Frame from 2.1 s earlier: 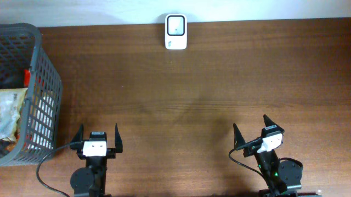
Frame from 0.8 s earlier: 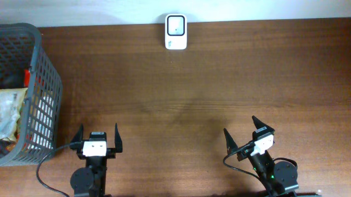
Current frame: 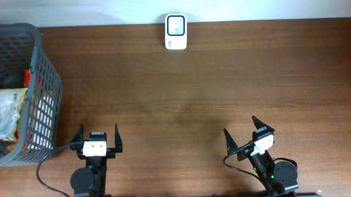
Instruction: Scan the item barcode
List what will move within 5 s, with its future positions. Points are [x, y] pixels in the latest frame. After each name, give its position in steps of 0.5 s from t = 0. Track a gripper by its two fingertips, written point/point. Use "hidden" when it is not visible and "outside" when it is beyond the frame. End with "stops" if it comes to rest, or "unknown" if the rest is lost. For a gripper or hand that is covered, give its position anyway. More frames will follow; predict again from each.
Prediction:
left gripper: [82, 124]/[116, 123] [85, 123]/[119, 123] [83, 119]/[118, 120] [81, 110]/[119, 113] [80, 100]/[121, 104] [81, 92]/[124, 97] [73, 86]/[120, 90] [46, 70]/[91, 71] [0, 49]/[22, 44] [0, 77]/[23, 73] [0, 99]/[23, 97]

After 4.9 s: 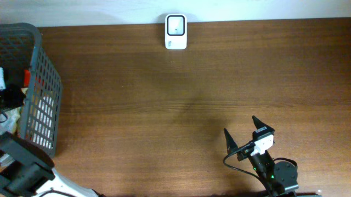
orange spaghetti packet: [18, 111] [18, 111] [15, 109] [62, 85] [109, 61] [157, 79] [179, 97] [184, 100] stops
left gripper: [0, 99]/[23, 96] [0, 103]/[25, 99] [5, 102]/[24, 103] [52, 79]/[70, 81] [98, 55]/[116, 59] [152, 70]/[165, 78] [177, 86]/[187, 97] [141, 67]/[154, 75] [0, 48]/[13, 51] [3, 99]/[24, 99] [11, 99]/[23, 102]

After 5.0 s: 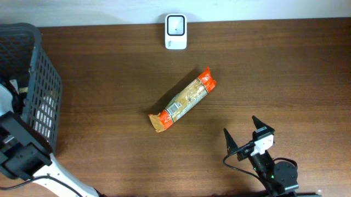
pale yellow pouch with blue label: [9, 111] [1, 68] [143, 95] [143, 99] stops
left gripper: [11, 99]/[23, 102] outside [138, 89]/[147, 94] [125, 45]/[138, 46] [3, 47]/[23, 66] outside outside [0, 100]/[18, 102] [3, 106]/[18, 108] [27, 97]/[40, 100] [81, 67]/[93, 71]

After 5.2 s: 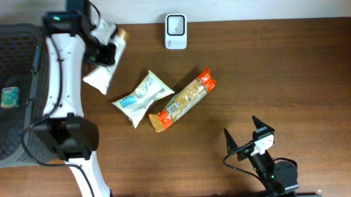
pale yellow pouch with blue label: [143, 99] [154, 105] stops
white tube with gold cap: [108, 62] [132, 103] [132, 103] [129, 102] stops
small teal tissue pack: [10, 97] [10, 97] [10, 97] [10, 97] [10, 97] [10, 97] [10, 97] [10, 97] [11, 97] [12, 97] [15, 42]
left gripper: [103, 55]/[115, 59] [127, 97]/[137, 103] [127, 78]/[139, 82] [117, 48]/[130, 50] [46, 27]/[60, 29] [2, 24]/[13, 27] [1, 44]/[12, 46] [1, 72]/[19, 71] [3, 94]/[24, 92] [4, 96]/[22, 95] [6, 48]/[23, 48]

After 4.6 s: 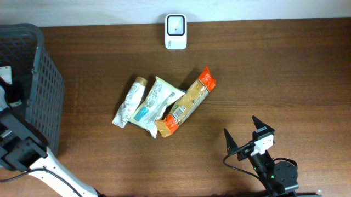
orange spaghetti packet: [187, 102] [187, 102] [187, 102] [202, 109] [209, 112] [211, 112] [211, 112] [217, 113] [224, 113] stops
pale yellow pouch with blue label: [156, 106] [156, 106] [156, 106] [182, 114] [185, 118] stops
white tube with gold cap: [129, 102] [129, 102] [129, 102] [160, 110] [163, 111] stops
small teal tissue pack: [12, 97] [15, 28] [109, 87] [152, 102] [138, 99] [135, 98] stops
left gripper: [4, 96]/[21, 95] [7, 36]/[23, 36] [105, 83]/[114, 85] [147, 99]/[155, 102] [133, 78]/[143, 80] [120, 56]/[130, 58] [117, 52]/[127, 53] stops
right gripper: [224, 128]/[253, 115] [224, 128]/[253, 115] [224, 128]/[253, 115] [224, 128]/[253, 115] [224, 128]/[253, 115] [223, 123]/[252, 111] [213, 119]/[227, 103] [214, 120]/[230, 109] [218, 121]/[242, 119] [216, 113]/[242, 113] [216, 109]/[239, 105]

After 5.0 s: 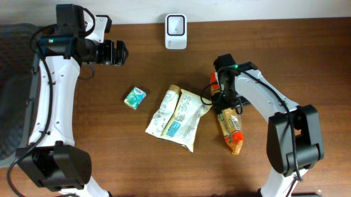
orange spaghetti packet: [227, 113] [226, 112] [254, 106] [251, 104] [235, 107] [233, 98] [232, 100] [231, 102] [235, 67] [239, 90] [241, 108]
right gripper: [216, 109]/[239, 105] [217, 108]/[234, 105] [240, 101]/[263, 103] [248, 91]/[274, 95] [223, 114]/[247, 114] [235, 71]/[260, 80] [233, 84]/[252, 83] [232, 96]/[244, 86] [234, 70]/[247, 57] [234, 86]/[244, 72] [234, 100]/[241, 85]

